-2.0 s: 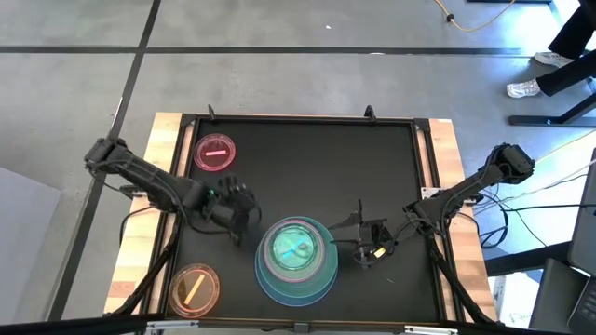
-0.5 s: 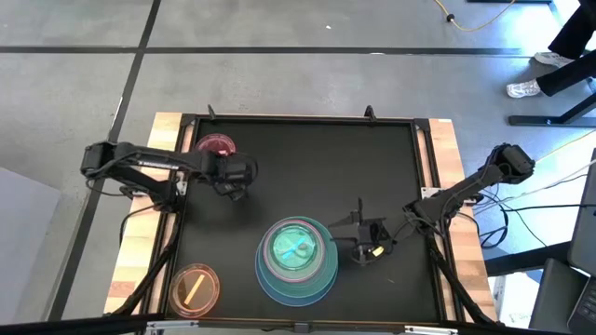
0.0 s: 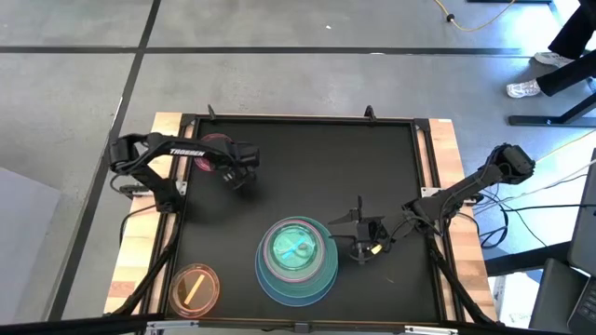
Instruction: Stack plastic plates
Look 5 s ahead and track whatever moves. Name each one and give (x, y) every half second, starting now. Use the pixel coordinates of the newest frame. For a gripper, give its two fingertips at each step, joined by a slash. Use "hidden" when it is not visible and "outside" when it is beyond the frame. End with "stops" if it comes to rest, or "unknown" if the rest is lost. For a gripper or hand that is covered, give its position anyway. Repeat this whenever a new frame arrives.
translucent pink plate: (214, 152) (214, 152) (216, 153) (219, 155) (222, 156) (250, 192) (278, 227) (294, 248) stops
left gripper: (226, 167)/(234, 178) (222, 164)/(228, 169) (224, 166)/(228, 170) (226, 169)/(230, 172) (228, 172)/(232, 175) (247, 206)/(251, 209) (267, 239)/(270, 243) (278, 259)/(280, 264) (276, 256)/(278, 264) (274, 254)/(275, 265) (240, 269)/(234, 282)
right gripper: (327, 222)/(329, 236) (327, 222)/(329, 236) (327, 222)/(329, 236) (327, 222)/(329, 236) (327, 222)/(329, 236) (329, 235)/(332, 250) (330, 247)/(334, 263) (333, 255)/(337, 272) (335, 258)/(339, 275) (337, 262)/(341, 278) (338, 262)/(342, 279)

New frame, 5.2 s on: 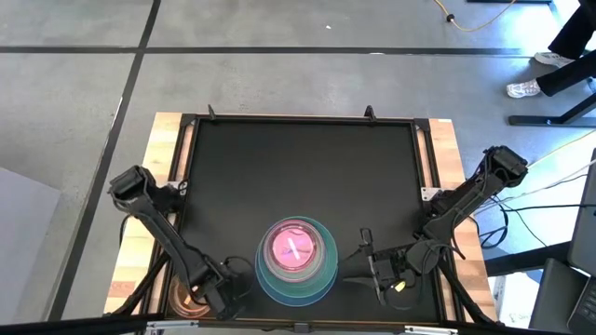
translucent orange plate: (195, 290) (195, 290) (197, 282) (200, 273) (245, 261) (282, 251) (290, 247) stops
left gripper: (223, 278)/(213, 291) (216, 282)/(204, 294) (215, 282)/(206, 290) (214, 282)/(209, 286) (246, 276)/(246, 279) (273, 269)/(276, 272) (281, 263)/(284, 267) (278, 257)/(284, 268) (264, 240)/(266, 251) (258, 226)/(258, 234) (250, 215)/(250, 220)
right gripper: (338, 262)/(342, 279) (335, 260)/(339, 276) (335, 260)/(339, 276) (335, 260)/(339, 276) (335, 260)/(339, 276) (335, 260)/(339, 276) (335, 260)/(339, 276) (335, 260)/(339, 276) (334, 256)/(337, 272) (328, 226)/(332, 240) (333, 203)/(334, 214)

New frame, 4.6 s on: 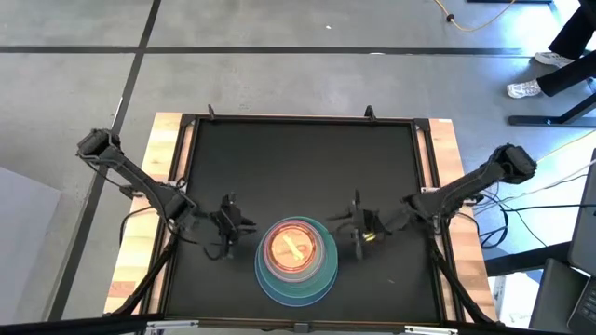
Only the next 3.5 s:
left gripper: (257, 224)/(257, 231) (248, 212)/(248, 218) (237, 201)/(237, 207) (236, 192)/(235, 197) stops
right gripper: (326, 219)/(331, 233) (334, 199)/(335, 209) (348, 187)/(348, 190) (365, 183)/(365, 185) (374, 177)/(373, 179) stops

